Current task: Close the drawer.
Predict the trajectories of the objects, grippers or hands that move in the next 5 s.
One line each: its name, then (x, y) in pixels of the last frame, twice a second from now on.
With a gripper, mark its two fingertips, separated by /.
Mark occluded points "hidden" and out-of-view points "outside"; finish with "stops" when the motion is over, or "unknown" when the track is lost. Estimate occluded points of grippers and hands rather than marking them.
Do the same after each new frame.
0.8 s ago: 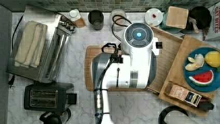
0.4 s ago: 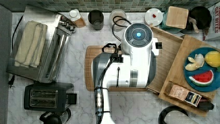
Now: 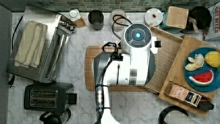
wooden drawer: (158, 60) (158, 60) (158, 60) (158, 60) (158, 60) (158, 60) (158, 60) (159, 60) (160, 61) (165, 63) (173, 66)
small green bowl: (147, 67) (147, 67) (147, 67) (147, 67) (147, 67) (147, 67) (147, 67) (147, 67) (149, 68) (154, 70) (161, 73)
gripper: (131, 53)/(128, 51) (129, 51)/(127, 49) (128, 50)/(126, 48) (123, 49)/(121, 48) (121, 44)/(119, 43) (122, 47)/(120, 45) (124, 48)/(122, 47) (125, 52)/(122, 51) (127, 52)/(124, 52) (133, 52)/(131, 52) (142, 55)/(139, 55)

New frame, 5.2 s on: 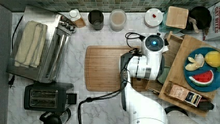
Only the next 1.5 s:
wooden drawer: (178, 68) (186, 72) (189, 73) (189, 73)
gripper: (147, 57)/(145, 56) (158, 61)/(155, 61) (161, 62)/(158, 61) (160, 62)/(158, 61)

